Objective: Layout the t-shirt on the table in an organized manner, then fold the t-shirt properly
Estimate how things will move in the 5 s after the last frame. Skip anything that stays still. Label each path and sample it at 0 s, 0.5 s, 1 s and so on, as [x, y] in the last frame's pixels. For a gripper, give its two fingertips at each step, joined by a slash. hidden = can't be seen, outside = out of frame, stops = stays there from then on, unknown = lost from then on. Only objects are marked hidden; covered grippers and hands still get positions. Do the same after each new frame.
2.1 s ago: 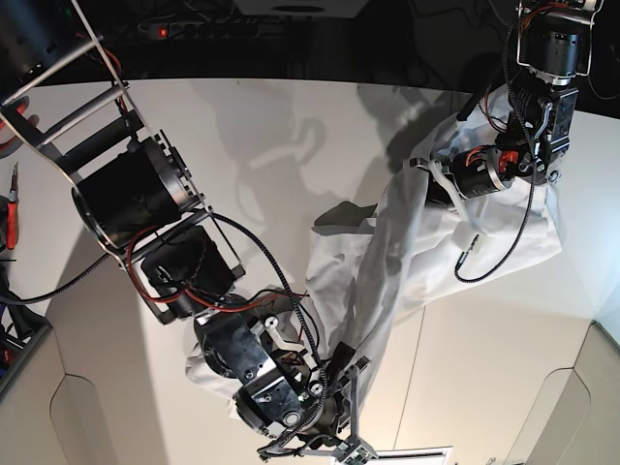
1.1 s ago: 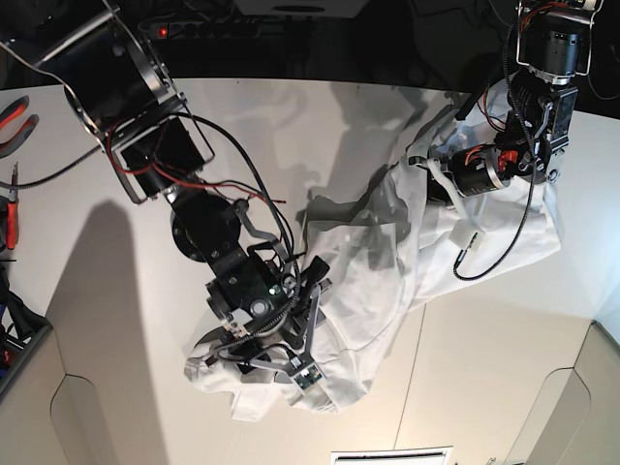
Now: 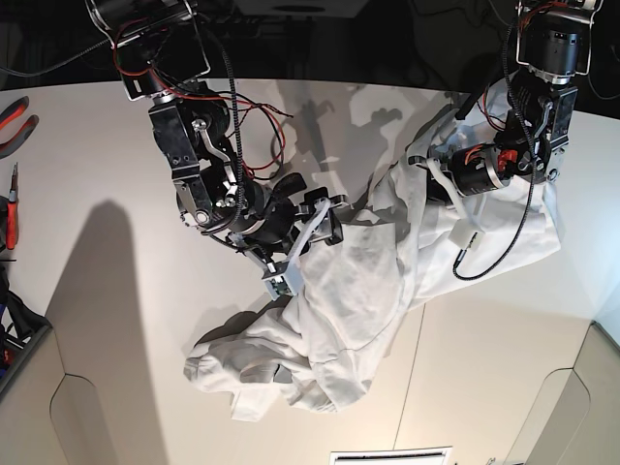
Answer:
white t-shirt: [386, 268] [386, 268] [382, 264] [365, 251] [342, 236] [326, 223] [318, 214] stops
robot's right gripper: [331, 244]/[302, 252] [310, 240]/[309, 241] [298, 258]/[297, 258] [244, 182]/[243, 183] [195, 116]/[194, 117] [168, 66]/[167, 67] [157, 38]/[155, 39] [158, 89]/[130, 106] [149, 241]/[115, 255] [132, 289]/[132, 289] [185, 231]/[184, 231]

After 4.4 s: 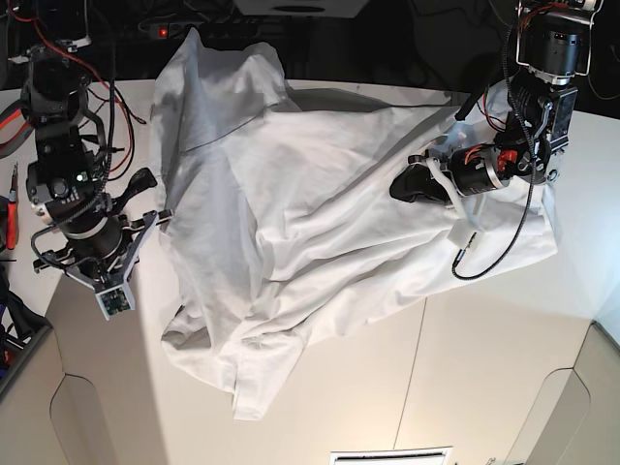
robot's left gripper: [396, 174]/[395, 174] [396, 175]/[395, 175] [396, 175]/[395, 175] [396, 176]/[395, 175] [397, 177]/[396, 177] [452, 270]/[451, 270] [469, 264]/[469, 264] [485, 273]/[484, 273] [495, 369]/[494, 369] [501, 291]/[500, 291] [500, 258]/[500, 258]
robot's right gripper: [122, 278]/[122, 278] [170, 250]/[169, 250] [173, 199]/[172, 199] [111, 158]/[111, 158] [74, 167]/[74, 167] [146, 197]/[146, 197] [188, 163]/[188, 163] [180, 124]/[180, 124] stops

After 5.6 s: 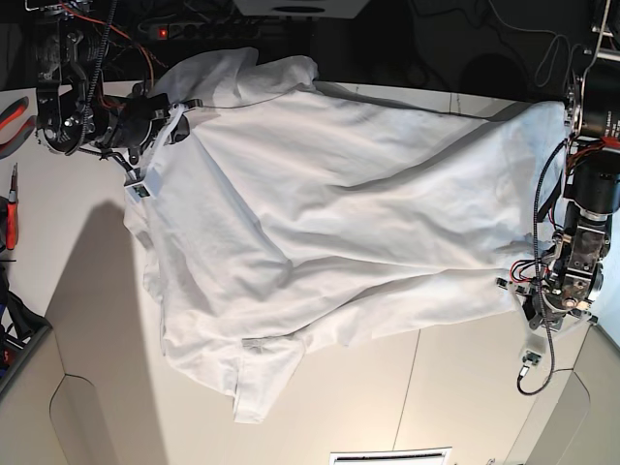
white t-shirt: [319, 217] [318, 217] [318, 217] [316, 217] [311, 217] [305, 218] [299, 218] stops
robot's left gripper: [524, 312]/[524, 311] [476, 292]/[475, 292] [475, 292]/[475, 291] [480, 295]/[479, 295] [475, 288]/[474, 288] [449, 285]/[448, 285] [473, 294]/[472, 293] [485, 348]/[485, 348] [499, 357]/[499, 357] [510, 346]/[509, 346] [476, 225]/[466, 223]
robot's right gripper: [170, 119]/[170, 119] [172, 244]/[172, 244] [190, 381]/[189, 381] [206, 317]/[206, 317] [136, 313]/[135, 313] [127, 312]/[127, 312] [127, 309]/[127, 309] [127, 309]/[127, 309] [118, 361]/[117, 361] [204, 314]/[204, 314] [247, 159]/[247, 159]

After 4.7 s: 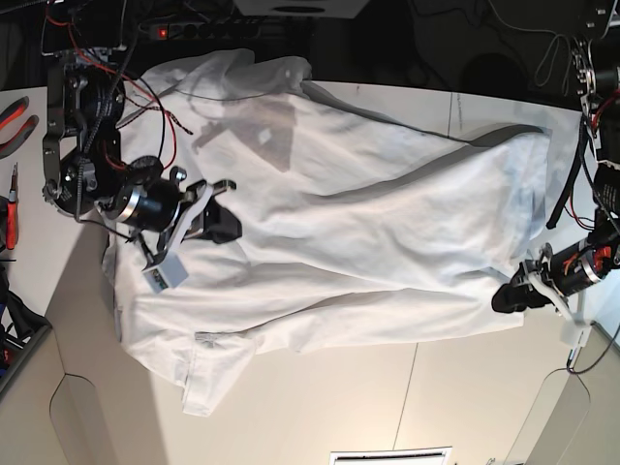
robot's left gripper: [504, 299]/[493, 299] [474, 195]/[460, 188] [500, 199]/[497, 198] [511, 156]/[510, 156] [521, 149]/[521, 148] [523, 149]/[523, 148] [524, 147]/[523, 147] [532, 178]/[531, 178] [545, 188]/[544, 188] [542, 199]/[541, 199] [547, 207]/[534, 205]
robot's right gripper: [231, 237]/[231, 237] [249, 145]/[249, 145] [227, 130]/[227, 130] [228, 128]/[228, 128] [222, 125]/[222, 125] [184, 115]/[183, 115] [187, 99]/[187, 99] [169, 100]/[169, 100] [161, 95]/[161, 95] [160, 103]/[160, 103] [155, 153]/[142, 160]

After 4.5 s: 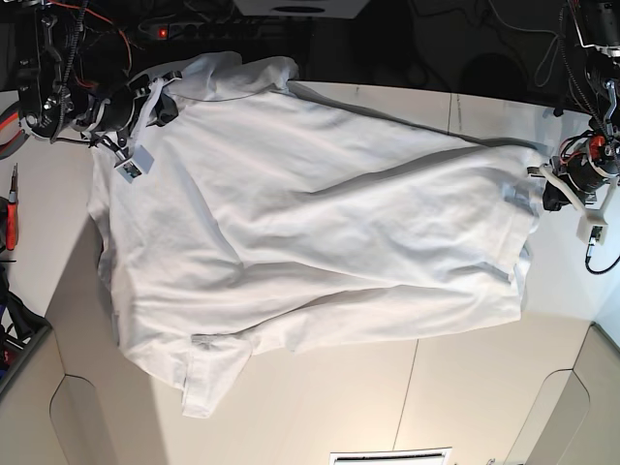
robot's left gripper: [542, 200]/[541, 200] [547, 207]/[534, 206] [548, 214]/[535, 212] [546, 216]/[533, 214] [514, 216]/[502, 215] [488, 214]/[476, 213] [488, 215]/[476, 214] [517, 222]/[505, 220] [557, 214]/[547, 216] [555, 206]/[545, 207] [555, 208]/[545, 209]
robot's right gripper: [160, 105]/[160, 106] [151, 155]/[136, 163] [101, 186]/[84, 190] [105, 181]/[89, 185] [96, 139]/[75, 139] [102, 159]/[83, 157] [136, 152]/[121, 145] [139, 141]/[137, 141] [124, 147]/[107, 140] [100, 137]/[81, 132] [125, 119]/[107, 113]

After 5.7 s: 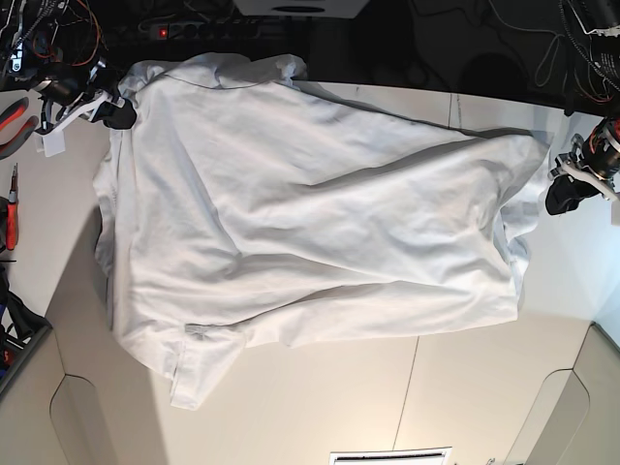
white t-shirt: [296, 212] [296, 212] [296, 212] [296, 212] [295, 212] [295, 209] [295, 202] [292, 202] [292, 214] [297, 226] [299, 229]
robot's left gripper: [555, 204]/[545, 205] [592, 168]/[571, 174] [552, 139]/[533, 147] [550, 147]/[531, 156] [522, 159]/[503, 167] [526, 167]/[525, 168] [565, 152]/[564, 153] [567, 154]/[567, 155] [533, 222]/[531, 223] [554, 224]/[553, 225] [564, 224]/[551, 228]
robot's right gripper: [123, 121]/[122, 121] [123, 121]/[122, 121] [123, 126]/[121, 125] [123, 126]/[121, 125] [123, 126]/[121, 125] [101, 129]/[100, 128] [69, 124]/[68, 123] [65, 124]/[64, 124] [119, 207]/[117, 207] [119, 228]/[117, 228] [125, 230]/[106, 228]

